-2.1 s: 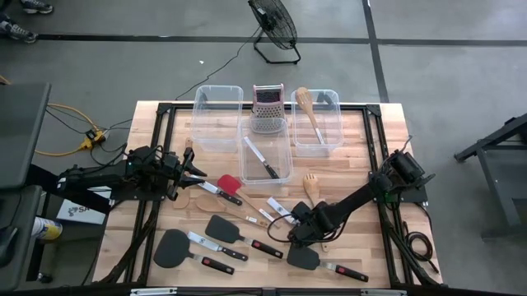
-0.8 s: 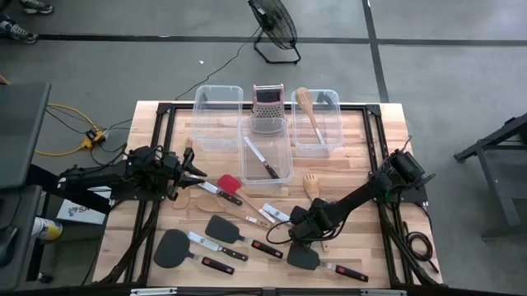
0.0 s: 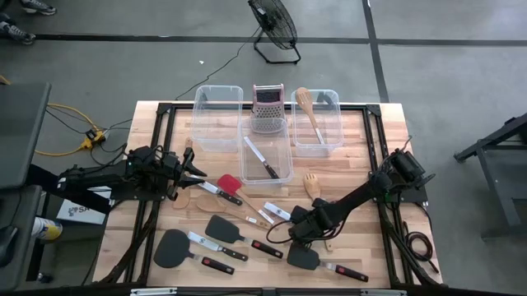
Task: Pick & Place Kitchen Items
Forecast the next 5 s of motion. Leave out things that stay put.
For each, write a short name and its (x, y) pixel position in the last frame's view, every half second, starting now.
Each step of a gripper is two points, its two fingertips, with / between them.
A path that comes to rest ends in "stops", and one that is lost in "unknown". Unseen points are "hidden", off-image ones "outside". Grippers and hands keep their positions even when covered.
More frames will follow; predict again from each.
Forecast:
steel knife with black handle: (291, 219) (291, 219) (286, 219) (278, 220) (271, 206) (271, 167) (270, 140) (268, 138) (263, 140) (263, 145) (264, 146)
robot's right gripper: (307, 228)/(308, 224) (307, 227)/(308, 223) (304, 225)/(306, 221) (289, 233)/(290, 228) (281, 217)/(282, 212) (276, 178)/(278, 174) (278, 151)/(280, 148) (273, 152)/(276, 150) (271, 154)/(275, 152) (271, 160)/(274, 157) (272, 161)/(275, 159)

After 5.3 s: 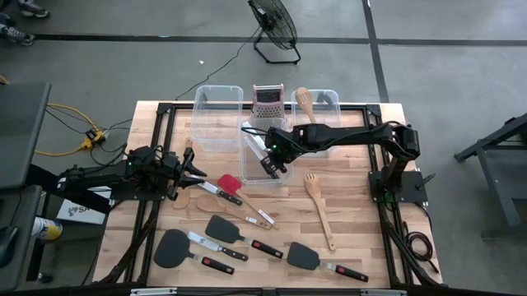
steel knife with black handle: (264, 146) (265, 150) (265, 158) stops
robot's right gripper: (272, 161)/(276, 159) (273, 162)/(277, 159) (270, 160)/(276, 155) (264, 157)/(270, 152) (268, 159)/(273, 153) (294, 175)/(297, 167) (325, 206)/(324, 197) (341, 229)/(338, 215) (353, 258)/(347, 242) (349, 279)/(345, 263) (340, 280)/(338, 265)

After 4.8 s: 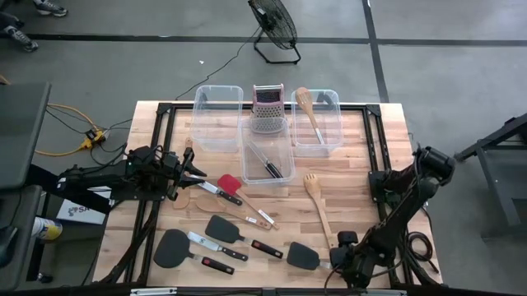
black spatula: (324, 264) (324, 263) (322, 250) (317, 219) (311, 187) (298, 152) (277, 118) (264, 99) (259, 91) stops
robot's left gripper: (207, 177)/(205, 182) (207, 177)/(205, 182) (207, 177)/(205, 182) (207, 177)/(205, 182) (207, 177)/(205, 182) (207, 177)/(205, 182) (209, 167)/(208, 171) (201, 147)/(202, 151) (194, 134)/(194, 138) (219, 124)/(220, 127) (254, 118)/(257, 125)
robot's right gripper: (342, 278)/(339, 262) (338, 276)/(336, 262) (339, 267)/(337, 260) (340, 251)/(338, 245) (328, 200)/(327, 193) (304, 165)/(304, 159) (278, 134)/(278, 128) (264, 118)/(263, 113) (267, 109)/(265, 104) stops

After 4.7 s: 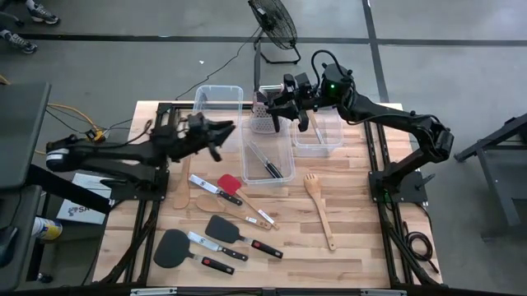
black spatula: (260, 90) (259, 90) (251, 98) (251, 99) (251, 97) (251, 97) (248, 95) (231, 91) (220, 98) (222, 107) (216, 114)
robot's left gripper: (236, 122)/(238, 126) (262, 114)/(265, 125) (269, 116)/(272, 127) (269, 119)/(272, 126) (270, 120)/(271, 125) (269, 120)/(271, 124) (265, 120)/(267, 123) (235, 113)/(239, 116) (223, 124)/(227, 125) (217, 136)/(218, 135) (208, 138)/(209, 136)
robot's right gripper: (267, 109)/(265, 104) (267, 111)/(265, 105) (259, 115)/(257, 110) (258, 116)/(256, 111) (257, 116)/(256, 111) (258, 117)/(256, 112) (260, 116)/(257, 103) (265, 110)/(262, 100) (265, 112)/(263, 102) stops

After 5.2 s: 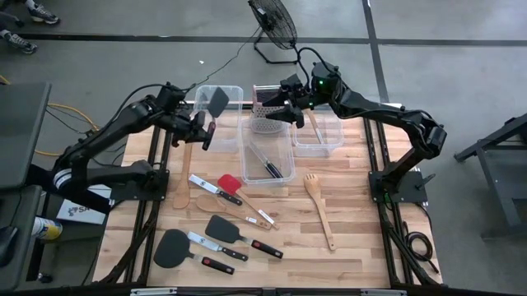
black spatula: (214, 117) (219, 119) (219, 130) stops
robot's left gripper: (209, 139)/(211, 137) (213, 139)/(215, 137) (211, 137)/(214, 135) (210, 128)/(214, 126) (208, 123)/(212, 122) (197, 123)/(201, 122) (192, 133)/(197, 132) (192, 152)/(197, 152) (184, 160)/(190, 161) (180, 166)/(190, 168) (180, 172)/(191, 172)

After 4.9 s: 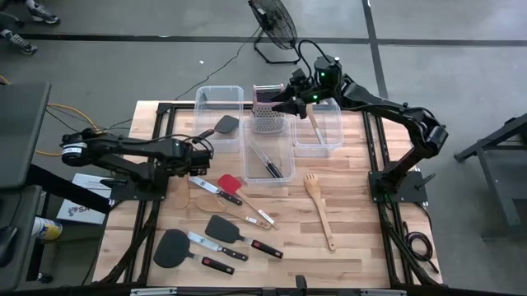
wooden spatula: (184, 175) (184, 175) (185, 175) (186, 175) (186, 176) (186, 179) (187, 183) (187, 187) (187, 193) (182, 199) (180, 204)
robot's left gripper: (179, 171)/(191, 171) (181, 174)/(192, 174) (183, 177)/(188, 177) (184, 178)/(188, 178) (183, 180)/(187, 180) (183, 180)/(187, 180) (185, 183)/(189, 183) (187, 188)/(190, 188) (186, 192)/(190, 193) (184, 196)/(187, 197) (184, 202)/(186, 203)

